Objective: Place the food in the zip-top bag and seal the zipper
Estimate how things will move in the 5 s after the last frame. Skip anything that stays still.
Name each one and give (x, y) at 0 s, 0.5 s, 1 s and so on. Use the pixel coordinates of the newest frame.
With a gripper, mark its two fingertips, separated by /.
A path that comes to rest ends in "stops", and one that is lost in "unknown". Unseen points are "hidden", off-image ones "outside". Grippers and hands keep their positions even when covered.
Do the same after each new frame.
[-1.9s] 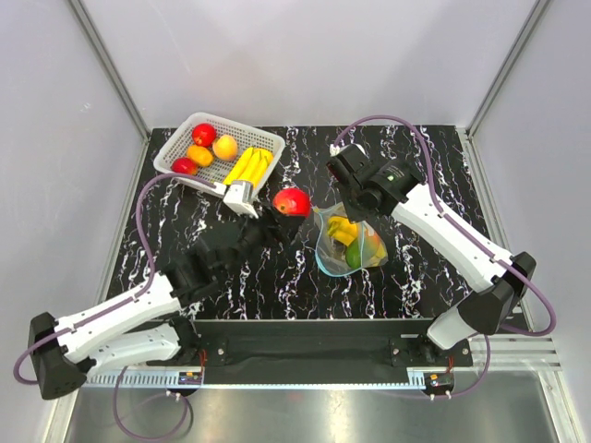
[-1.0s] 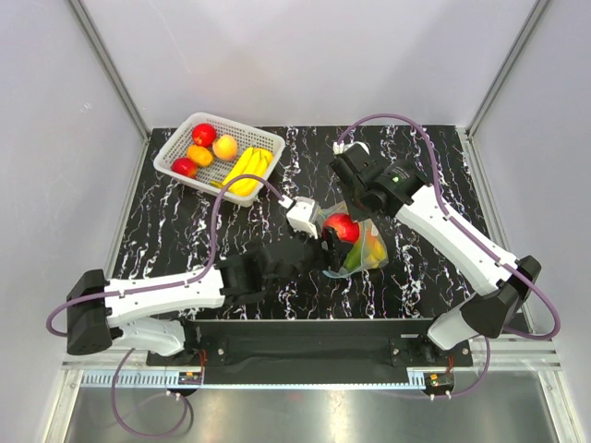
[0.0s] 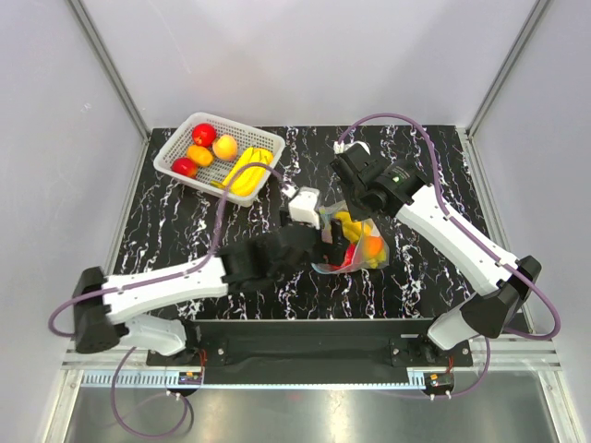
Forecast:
dark red apple: (185, 167) (185, 167) hidden (184, 169) (183, 171) (184, 151) (214, 162) (293, 205) (327, 231) (334, 249) (329, 261)
round red fruit: (204, 135) (204, 135) (204, 135) (203, 136) (197, 141) (196, 147) stops
oval orange fruit: (199, 155) hidden hidden (200, 158) (196, 162) (195, 167) stops
robot's left gripper: (314, 232)/(347, 240) (218, 179)/(252, 171) (187, 155)/(217, 144) (172, 163)/(200, 158) (170, 181)/(191, 179) (165, 144)/(189, 138) (208, 155)/(231, 147) (289, 199)/(310, 206) (323, 223)/(346, 233) (331, 235)/(354, 244) (328, 235)/(358, 245)

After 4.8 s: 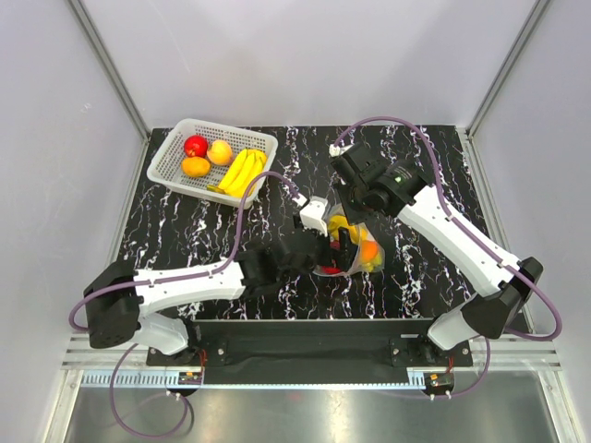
clear zip-top bag: (348, 243) (347, 244) (345, 245) (345, 245) (345, 246) (346, 246) (348, 245) (349, 245) (337, 240) (337, 243) (326, 242)
red apple: (337, 259) (336, 258) (335, 258) (337, 258) (338, 258) (339, 258) (343, 257) (344, 257) (326, 250) (322, 244) (312, 244)
dark red apple: (330, 260) (327, 262) (325, 264) (327, 265) (328, 267) (328, 267) (328, 264) (335, 264) (346, 255) (342, 254) (332, 255)
yellow banana bunch: (351, 238) (350, 238) (349, 237) (350, 238) (350, 238) (351, 238) (354, 237) (351, 238) (333, 248) (339, 247) (323, 251)
green and orange mango: (364, 253) (363, 253) (363, 253) (363, 253) (364, 253) (365, 253) (368, 251) (368, 253) hidden (351, 263) (333, 265)
robot's left gripper: (328, 236)/(358, 246) (317, 228)/(347, 240) (297, 229)/(326, 239) (301, 232)/(318, 238) (290, 235)/(310, 241) (296, 250)/(310, 256) (305, 259)/(313, 263) (316, 266)/(316, 266) (320, 237)/(320, 237) (304, 246)/(304, 246) (307, 243)/(307, 243)
robot's right gripper: (353, 217)/(353, 217) (354, 217)/(354, 217) (354, 217)/(354, 217) (356, 216)/(356, 216) (357, 218)/(357, 218) (357, 218)/(357, 218) (357, 218)/(357, 218) (358, 220)/(358, 220) (362, 225)/(362, 225) (371, 222)/(371, 222) (348, 216)/(348, 216)

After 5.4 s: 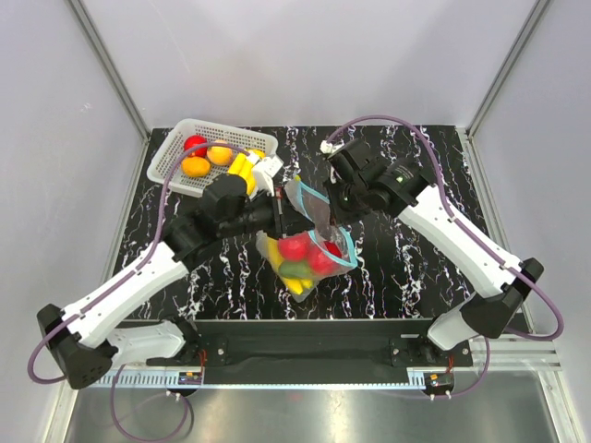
clear zip-top bag: (307, 245) (310, 253) (308, 251) (309, 250) (311, 249) (313, 249) (321, 248) (333, 255) (336, 269) (336, 278) (340, 275)
red apple: (295, 246) (309, 247) (306, 246) (307, 245) (310, 245) (313, 240) (316, 243) (325, 250) (327, 264) (325, 274) (329, 272)
dark red apple: (324, 258) (320, 270) (320, 267) (323, 265) (327, 263) (326, 260) (336, 261) (349, 269) (352, 283) (354, 291) (355, 289)
yellow banana bunch: (285, 266) (300, 272) (299, 269) (300, 268) (301, 268) (302, 264) (313, 265) (324, 271) (327, 283) (325, 291) (329, 286)
green and orange mango: (297, 269) (301, 270) (300, 270) (302, 270) (304, 269) (304, 266) (316, 270) (327, 279) (331, 293) (331, 302) (333, 297)
robot's left gripper: (314, 225)/(314, 225) (310, 241)/(310, 241) (306, 233)/(306, 233) (305, 233)/(305, 233) (313, 228)/(313, 228) (306, 218)/(319, 216) (253, 205)/(279, 206) (256, 213)/(280, 226) (285, 219)/(298, 245) (301, 222)/(306, 248) (312, 231)/(312, 231)
robot's right gripper: (332, 221)/(332, 221) (322, 239)/(322, 239) (312, 241)/(325, 236) (303, 252)/(325, 239) (306, 252)/(327, 239) (325, 237)/(325, 237) (330, 234)/(330, 234) (342, 244)/(342, 244) (343, 261)/(343, 261) (343, 267)/(343, 267) (345, 270)/(345, 270)

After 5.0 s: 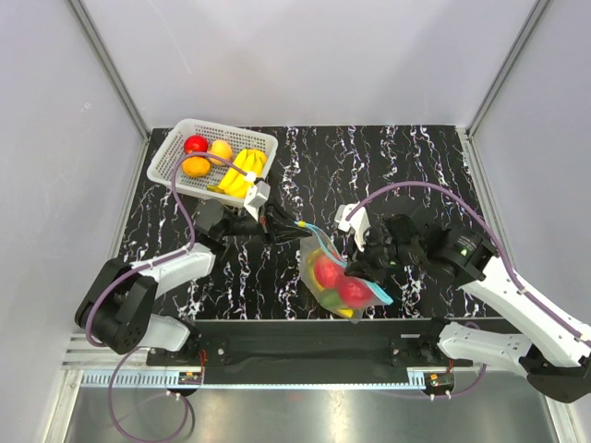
clear zip-top bag: (340, 275) (342, 268) (343, 268) (343, 268) (344, 268) (344, 269) (344, 269) (344, 271) (341, 274) (332, 271) (321, 259)
red apple: (329, 271) (329, 262) (328, 259) (329, 260) (329, 261) (329, 263) (329, 264) (329, 265) (327, 265) (320, 262) (312, 254)
dark red apple: (355, 289) (365, 276) (366, 270) (367, 273) (368, 275) (368, 276) (368, 277) (366, 280) (361, 285) (351, 282) (343, 264)
yellow banana bunch: (329, 286) (320, 277) (319, 276) (319, 277) (319, 277) (319, 278) (319, 279) (319, 279) (319, 280) (315, 277) (309, 270)
green and orange mango: (333, 297) (337, 287) (340, 284) (341, 286) (341, 286) (340, 288) (340, 289) (338, 290) (335, 292) (327, 288) (324, 278)
robot's left gripper: (312, 232)/(312, 232) (313, 233)/(313, 233) (313, 236)/(313, 236) (314, 239)/(314, 239) (314, 239)/(314, 239) (314, 240)/(314, 240) (314, 240)/(314, 240) (313, 242)/(313, 242) (311, 240)/(311, 240) (300, 228)/(300, 228) (285, 215)/(285, 215)
robot's right gripper: (345, 271)/(346, 269) (334, 241)/(342, 230) (306, 232)/(315, 216) (297, 229)/(302, 218) (300, 232)/(302, 226) (303, 232)/(304, 229) (304, 237)/(307, 228) (303, 235)/(303, 234) (308, 237)/(308, 236) (326, 244)/(326, 243) (342, 251)/(343, 250)

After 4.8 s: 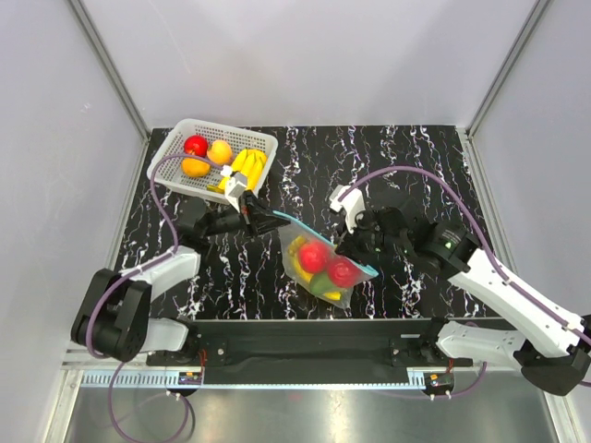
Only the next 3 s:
clear zip-top bag: (322, 262) (319, 253) (316, 244) (311, 244) (301, 236) stops
red apple: (313, 257) (311, 249) (310, 241) (306, 245) (294, 236) stops
dark red apple: (343, 271) (344, 250) (345, 230) hidden (316, 213) stops
yellow banana bunch: (309, 271) (308, 267) (306, 262) (312, 268) (303, 258) stops
green and orange mango: (322, 282) (326, 268) (330, 254) (328, 246) (317, 236) stops
robot's left gripper: (289, 218)/(289, 218) (274, 210)/(274, 210) (278, 212)/(278, 212) (285, 218)/(285, 218) (246, 195)/(271, 205) (202, 210)/(233, 217) (190, 238)/(222, 250)
robot's right gripper: (337, 249)/(338, 248) (350, 254)/(350, 254) (343, 268)/(363, 241) (315, 237)/(336, 210) (328, 206)/(360, 191) (400, 220)/(433, 212) (412, 244)/(445, 238)

